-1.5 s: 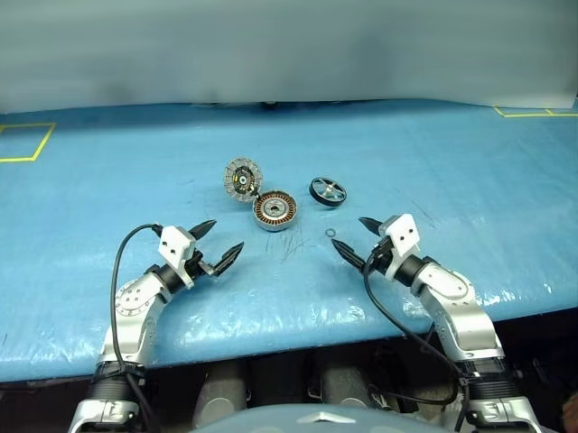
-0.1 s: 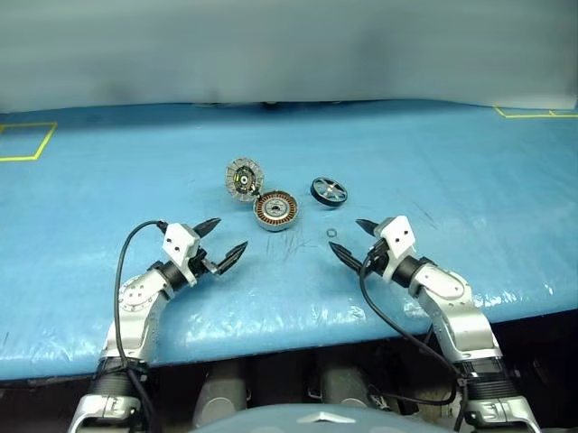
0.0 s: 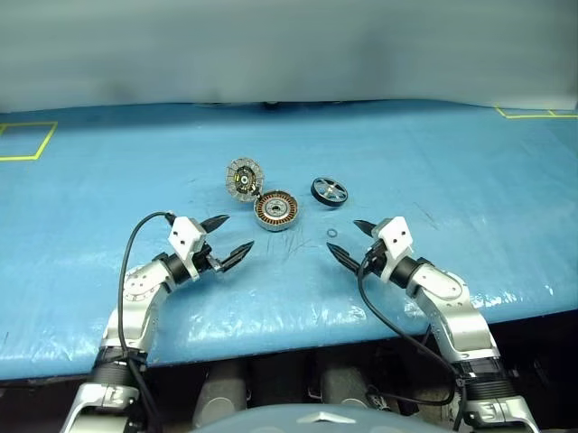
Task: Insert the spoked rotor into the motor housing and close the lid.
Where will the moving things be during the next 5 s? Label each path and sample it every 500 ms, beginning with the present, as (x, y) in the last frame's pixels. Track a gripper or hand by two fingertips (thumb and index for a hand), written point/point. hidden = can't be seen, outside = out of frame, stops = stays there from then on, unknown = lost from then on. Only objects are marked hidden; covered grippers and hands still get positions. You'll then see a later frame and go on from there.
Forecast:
round metal lid: (244, 180) (245, 179) (247, 178) (248, 178) (247, 177) (241, 180) (228, 190) (242, 175) stops
left gripper: (229, 216)/(255, 241) (256, 209)/(257, 234) (282, 202)/(260, 226) (278, 207)/(256, 232) (276, 209)/(256, 235) (276, 208)/(256, 235) (270, 213)/(250, 235) (271, 201)/(258, 225) (271, 207)/(258, 234) (278, 198)/(266, 224) (277, 199)/(264, 225)
right gripper: (326, 242)/(353, 221) (325, 244)/(354, 226) (323, 247)/(354, 232) (331, 250)/(365, 235) (333, 251)/(367, 237) (334, 250)/(369, 236) (332, 249)/(367, 235) (330, 250)/(364, 235) (322, 250)/(356, 235) (321, 255)/(354, 242) (321, 261)/(355, 248)
person's hand: outside outside (525, 431)/(526, 426) (518, 431)/(522, 427) (523, 428)/(519, 420) (517, 426)/(515, 411) (515, 427)/(514, 412) (520, 430)/(517, 419) (514, 428)/(513, 415) (517, 424)/(517, 409) (520, 424)/(518, 410)

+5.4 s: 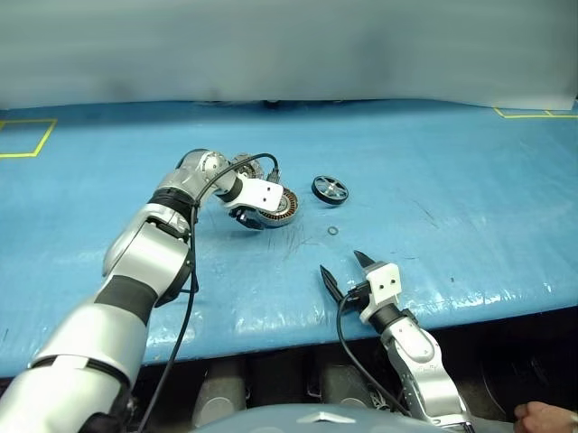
motor housing with copper coils: (275, 207) (277, 207) (276, 208) (275, 209) (275, 210) (270, 209) (265, 215) (256, 232) (256, 246) stops
round metal lid: (245, 175) (245, 177) (244, 178) (243, 179) (243, 180) (240, 179) (238, 183) (246, 193) (251, 198) stops
left gripper: (278, 202)/(265, 228) (280, 200)/(266, 226) (280, 202)/(266, 226) (281, 204)/(266, 226) (281, 206)/(266, 226) (274, 206)/(259, 226) (264, 212)/(249, 232) (254, 221)/(232, 244) (256, 229)/(227, 256) (255, 220)/(229, 254) (245, 235)/(243, 267)
right gripper: (320, 264)/(353, 250) (319, 263)/(352, 250) (318, 264)/(352, 251) (318, 264)/(352, 251) (318, 264)/(352, 252) (316, 264)/(350, 250) (315, 263)/(347, 247) (312, 261)/(345, 244) (311, 261)/(343, 244) (310, 252)/(341, 236) (313, 242)/(343, 231)

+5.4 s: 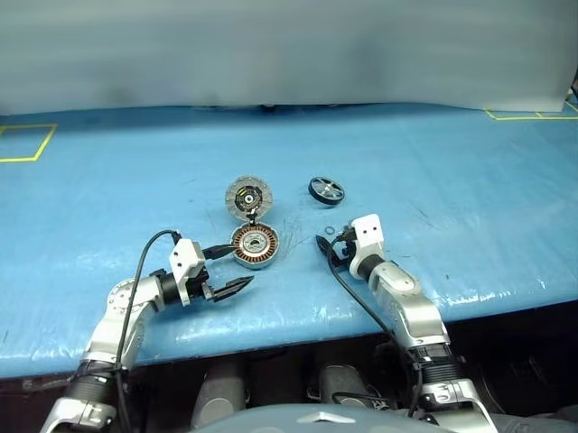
small washer: (331, 232) (329, 231) (326, 231) (274, 232) (256, 241) (251, 243) (250, 243) (251, 244) (251, 246) stops
left gripper: (238, 246)/(255, 277) (236, 251)/(253, 281) (236, 253)/(253, 283) (233, 254)/(252, 285) (228, 257)/(248, 286) (226, 256)/(246, 285) stops
right gripper: (315, 235)/(344, 227) (321, 234)/(337, 228) (322, 233)/(330, 227) (268, 235)/(277, 226) (252, 245)/(260, 235) (247, 247)/(255, 237) (247, 247)/(254, 238) (245, 248)/(257, 238) (243, 249)/(262, 238) (243, 246)/(258, 238) (244, 243)/(248, 240)

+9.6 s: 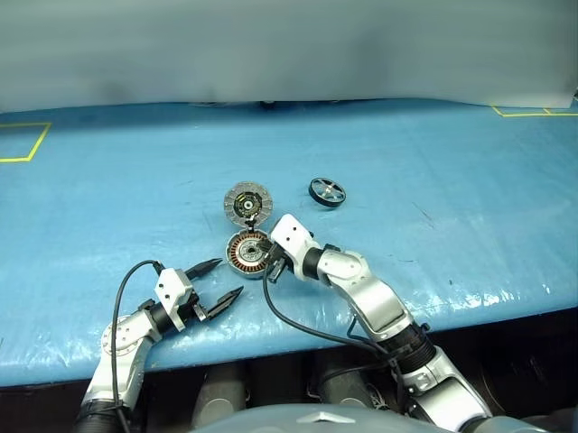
spoked rotor: (328, 191) (328, 191) (328, 191) (324, 191) (322, 195) (325, 199) (281, 232) (260, 242) (256, 244) (250, 251) (250, 251)
left gripper: (223, 259)/(244, 286) (210, 262)/(231, 288) (212, 254)/(234, 280) (215, 258)/(237, 283) (215, 259)/(237, 285) (218, 254)/(240, 281) (222, 256)/(243, 283) (223, 259)/(243, 287) (221, 260)/(242, 287) (220, 259)/(241, 286) (214, 255)/(237, 281)
right gripper: (256, 244)/(259, 241) (275, 224)/(278, 220) (332, 193)/(346, 184) (329, 199)/(340, 188) (323, 207)/(333, 198) (327, 211)/(333, 205) (288, 244)/(293, 238) (269, 252)/(273, 246) (264, 258)/(268, 246) (258, 253)/(266, 241) (260, 250)/(263, 245)

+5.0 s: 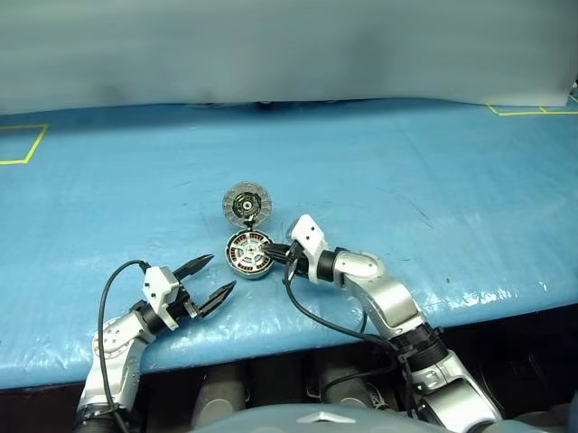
round metal lid: (246, 205) (248, 205) (248, 205) (248, 205) (252, 210) (258, 238) (258, 248) stops
left gripper: (214, 255)/(237, 281) (206, 246)/(230, 268) (196, 224)/(213, 234) (212, 192)/(218, 195) (249, 185)/(251, 188) (260, 219)/(262, 223) (249, 232)/(252, 235) (228, 246)/(231, 249) (237, 262)/(238, 264) (237, 265)/(239, 268) (238, 268)/(240, 271)
right gripper: (260, 250)/(263, 245) (270, 234)/(272, 230) (282, 233)/(284, 230) (289, 238)/(291, 236) (292, 238)/(294, 235) (298, 230)/(300, 228) (298, 228)/(300, 226) (279, 232)/(283, 228) (252, 248)/(268, 223) (248, 252)/(261, 230) (244, 251)/(251, 238)

